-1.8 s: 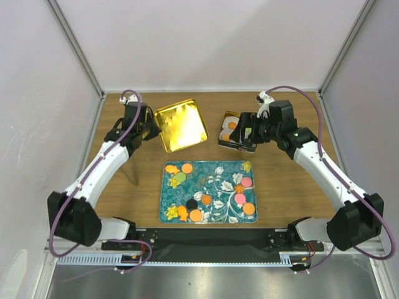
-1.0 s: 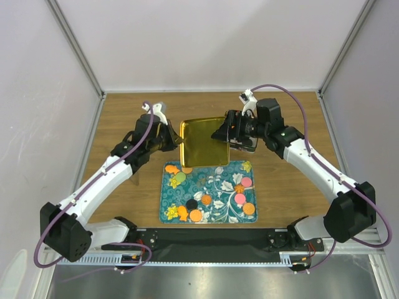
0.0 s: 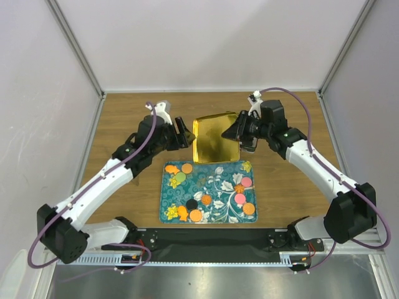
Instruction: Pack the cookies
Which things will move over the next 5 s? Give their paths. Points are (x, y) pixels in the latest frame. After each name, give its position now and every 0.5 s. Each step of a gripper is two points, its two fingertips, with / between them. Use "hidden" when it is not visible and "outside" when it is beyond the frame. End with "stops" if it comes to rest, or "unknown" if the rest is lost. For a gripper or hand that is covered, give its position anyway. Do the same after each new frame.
decorated tin lid with gold interior: (216, 138) (221, 120) (222, 119) (223, 118) (223, 117) (224, 121) (223, 122) (222, 119) (229, 121) (241, 104) (243, 108)
robot's left gripper: (181, 138)/(195, 136) (190, 131)/(212, 144) (196, 131)/(216, 144) (208, 133)/(224, 147) (219, 133)/(232, 147) (219, 127)/(229, 137) (223, 127)/(229, 133) (227, 130)/(229, 132) (228, 126)/(230, 129) (242, 108)/(244, 110) (244, 104)/(245, 104)
robot's right gripper: (222, 135)/(224, 135) (226, 117)/(228, 118) (229, 116)/(231, 117) (229, 116)/(231, 117) (230, 115)/(232, 116) (232, 121)/(234, 122) (231, 120)/(233, 121) (231, 119)/(233, 120) (234, 107)/(250, 117) (270, 84)/(285, 94) (277, 98)/(290, 109)

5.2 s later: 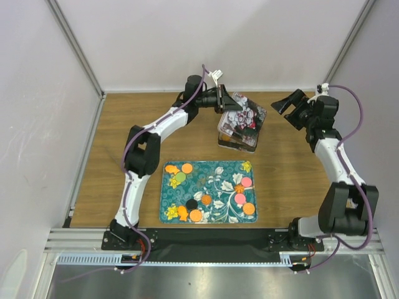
decorated tin lid with gold interior: (243, 118) (244, 117) (244, 119) (244, 121) (242, 123) (239, 126) (238, 127) stops
robot's left gripper: (242, 110)/(243, 109) (243, 106)/(243, 105) (243, 109)/(243, 108) (242, 110)/(243, 109) (238, 117)/(238, 115) (236, 118)/(237, 115) (233, 117)/(234, 113) (227, 117)/(228, 113) (220, 117)/(222, 113) (216, 118)/(220, 113) (212, 117)/(218, 112)
robot's right gripper: (272, 104)/(285, 115) (263, 110)/(275, 120) (258, 113)/(269, 123) (254, 117)/(265, 127) (250, 120)/(261, 130) (249, 122)/(259, 131) (249, 124)/(258, 132) (249, 124)/(258, 133) (248, 124)/(257, 133) (246, 122)/(257, 130) (245, 119)/(258, 127)

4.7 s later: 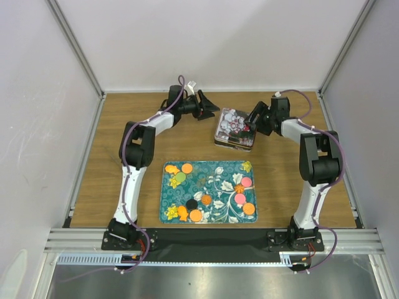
decorated tin lid with gold interior: (236, 127) (235, 127) (235, 127) (231, 128) (225, 130) (218, 134) (219, 131) (221, 130) (223, 130) (225, 130) (227, 131)
square cookie tin base: (235, 131) (235, 131) (234, 131) (231, 131) (226, 130) (220, 131) (220, 132) (222, 132) (223, 132) (225, 132) (227, 133)
robot's left gripper: (214, 115)/(219, 110) (211, 121)/(217, 117) (211, 122)/(218, 118) (213, 124)/(221, 121) (210, 121)/(219, 117) (207, 120)/(217, 118) (192, 115)/(206, 110) (193, 136)/(207, 127) (205, 143)/(219, 133) (208, 147)/(221, 135) (211, 145)/(223, 133)
robot's right gripper: (245, 121)/(257, 129) (244, 118)/(257, 125) (242, 117)/(256, 124) (240, 117)/(254, 123) (233, 121)/(246, 127) (229, 126)/(243, 133) (232, 125)/(244, 134) (234, 123)/(244, 134) (235, 122)/(245, 134) (236, 123)/(246, 134) (237, 123)/(248, 135)

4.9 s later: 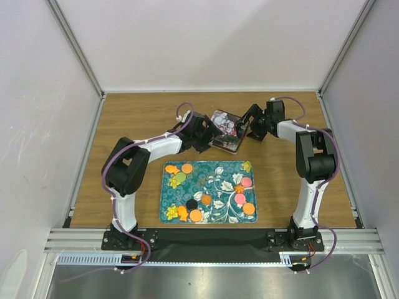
decorated tin lid with gold interior: (227, 131) (229, 129) (229, 127) (230, 126) (230, 126) (228, 127) (225, 128) (222, 128) (211, 126) (208, 127) (207, 128)
square cookie tin base: (226, 133) (228, 133) (229, 132) (230, 131) (230, 131) (228, 131) (225, 132) (222, 133) (211, 131) (207, 132) (207, 132)
robot's left gripper: (210, 146)/(222, 134) (212, 144)/(224, 131) (213, 141)/(226, 129) (212, 138)/(225, 127) (212, 137)/(225, 126) (208, 135)/(222, 126) (205, 135)/(221, 128) (201, 135)/(216, 128) (194, 128)/(209, 122) (191, 122)/(206, 119) (191, 121)/(206, 119)
robot's right gripper: (237, 123)/(248, 135) (238, 123)/(250, 134) (248, 115)/(261, 125) (241, 105)/(254, 112) (236, 116)/(249, 122) (236, 121)/(247, 128) (236, 125)/(244, 130) (233, 127)/(241, 131) (222, 132)/(231, 136) (212, 140)/(224, 145) (227, 116)/(239, 124)

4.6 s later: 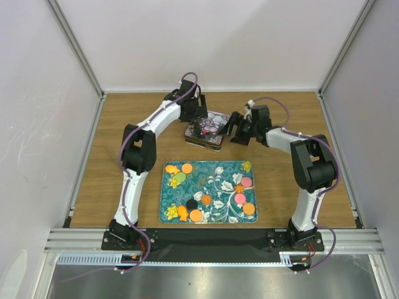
decorated tin lid with gold interior: (208, 128) (207, 128) (207, 128) (207, 128) (207, 129) (206, 133) (203, 136) (198, 135) (196, 134) stops
square cookie tin base: (207, 132) (207, 132) (207, 132) (207, 132) (207, 133) (206, 137) (203, 139) (198, 138) stops
robot's left gripper: (191, 121)/(206, 119) (191, 121)/(206, 119) (191, 121)/(207, 119) (191, 121)/(208, 120) (192, 122)/(209, 121) (192, 125)/(209, 125) (192, 123)/(209, 124) (188, 120)/(206, 121) (187, 119)/(204, 119) (175, 93)/(193, 91) (153, 142)/(173, 142)
robot's right gripper: (219, 133)/(231, 140) (224, 116)/(235, 125) (224, 117)/(231, 124) (225, 117)/(231, 124) (225, 119)/(231, 125) (225, 124)/(230, 129) (223, 130)/(227, 135) (217, 133)/(220, 137) (217, 132)/(220, 136) (230, 109)/(241, 120) (256, 116)/(273, 123)

